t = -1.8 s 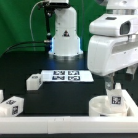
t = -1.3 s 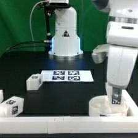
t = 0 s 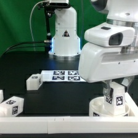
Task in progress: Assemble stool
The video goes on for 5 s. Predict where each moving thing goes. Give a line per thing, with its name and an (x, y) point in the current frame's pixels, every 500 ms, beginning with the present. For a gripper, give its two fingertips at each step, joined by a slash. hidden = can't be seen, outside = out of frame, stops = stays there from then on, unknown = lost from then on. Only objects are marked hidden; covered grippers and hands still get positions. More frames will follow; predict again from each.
white stool leg: (115, 99) (116, 100) (118, 100) (121, 101) (123, 101) (124, 102) stops
gripper: (109, 95)/(119, 93) (108, 93)/(123, 94) (111, 92)/(125, 95) (119, 93)/(125, 98) (123, 93)/(124, 98) (129, 93)/(126, 99) (128, 81)/outside (121, 82)/outside (118, 84)/outside (121, 89)/outside (125, 98)/(137, 91)

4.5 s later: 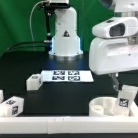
white stool leg: (125, 101) (125, 102) (124, 102) (122, 102) (118, 103) (104, 102) (99, 101) (94, 99) (94, 98) stops
gripper: (121, 89)/outside (125, 98)/(137, 91) (122, 100)/(128, 95) (116, 100)/(126, 98) (110, 100)/(124, 99) (99, 98)/(113, 101) (95, 96)/(105, 101) (93, 92)/(95, 97) (94, 87)/(95, 94) (86, 74)/(89, 80) (71, 74)/(79, 79)

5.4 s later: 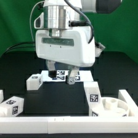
white stool leg: (10, 108) (10, 108) (10, 108) (10, 108) (10, 108) (17, 104) (23, 100) (30, 97) (37, 93) (44, 90) (44, 90)
gripper: (53, 78)/(68, 83) (36, 82)/(51, 87) (36, 85)/(50, 90) (6, 92)/(24, 97) (6, 98)/(23, 104) (11, 103)/(23, 108) (23, 97)/(29, 100) (34, 92)/(41, 94) (40, 88)/(46, 91) (49, 87)/(51, 90) (54, 88)/(55, 91)

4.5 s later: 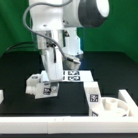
white stool leg: (44, 90) (44, 90) (51, 89) (60, 88) (63, 87) (65, 87) (57, 84) (53, 83) stops
gripper: (49, 87)/(51, 90) (54, 88)/(55, 91) (59, 88)/(57, 91) (68, 88)/(61, 90) (78, 90)/(68, 92) (76, 89)/(66, 91) (60, 87)/(50, 87) (62, 86)/(44, 87) (65, 78)/(48, 79) (61, 76)/(56, 78) (59, 69)/(65, 70)

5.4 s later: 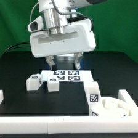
white stool leg: (53, 83) (53, 83) (53, 83) (53, 83) (53, 83) (53, 83) (53, 83) (53, 83) (60, 76) (66, 67) (79, 64)
gripper: (56, 70)/(74, 69) (53, 72)/(75, 69) (56, 78)/(77, 76) (56, 77)/(77, 75) (50, 77)/(71, 75) (47, 79)/(68, 78) (45, 81)/(64, 82) (44, 85)/(63, 87) (53, 80)/(63, 82) (61, 63)/(72, 64) (83, 58)/(96, 58)

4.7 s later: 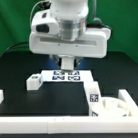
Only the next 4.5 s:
white stool leg: (68, 65) (87, 64) (111, 66) (121, 71) (118, 78) (119, 88) (120, 92) (121, 95) (122, 94) (121, 95)
gripper: (62, 65)/(73, 66) (88, 57)/(101, 57) (113, 59)/(127, 59) (112, 63)/(127, 63) (111, 67)/(126, 67) (114, 79)/(129, 80) (115, 83)/(130, 83) (115, 86)/(129, 86) (115, 85)/(129, 85) (109, 85)/(136, 86)

